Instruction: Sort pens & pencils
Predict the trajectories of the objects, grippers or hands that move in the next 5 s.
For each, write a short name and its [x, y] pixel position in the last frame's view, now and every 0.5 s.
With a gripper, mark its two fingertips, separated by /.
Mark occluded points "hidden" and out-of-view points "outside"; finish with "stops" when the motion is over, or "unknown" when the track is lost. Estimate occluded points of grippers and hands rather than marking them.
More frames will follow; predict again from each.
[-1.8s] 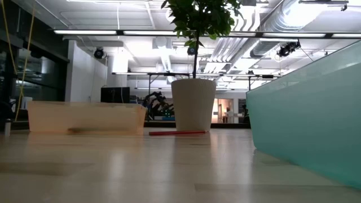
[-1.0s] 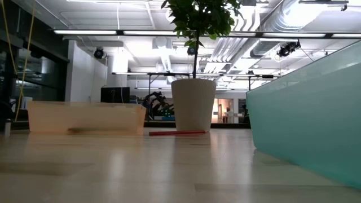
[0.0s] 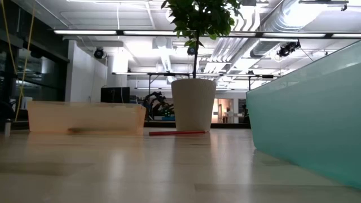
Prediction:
robot's left gripper: outside outside outside outside outside [161, 10]/[158, 3] [167, 75]/[166, 73] [168, 101]/[169, 100] [169, 122]/[170, 123] [168, 123]/[171, 123] [165, 126]/[168, 126]
robot's right gripper: outside outside outside outside/[350, 3] outside/[339, 7] outside outside outside outside stops

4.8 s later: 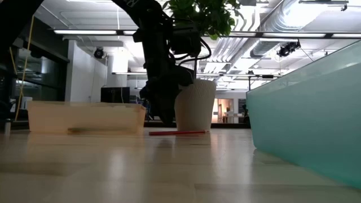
red pencil: [178, 133] [178, 133] [178, 133] [178, 133] [178, 133] [178, 133] [179, 133] [185, 133] [199, 123] [196, 85] hidden
robot's left gripper: [166, 124]/[169, 124] [163, 127]/[166, 127] [162, 128]/[165, 128] [161, 128]/[164, 128] [157, 131]/[160, 131] [153, 135]/[155, 136] [153, 135]/[156, 136] [158, 136]/[158, 136] [169, 128]/[169, 128] [190, 91]/[190, 91] [211, 23]/[211, 23]

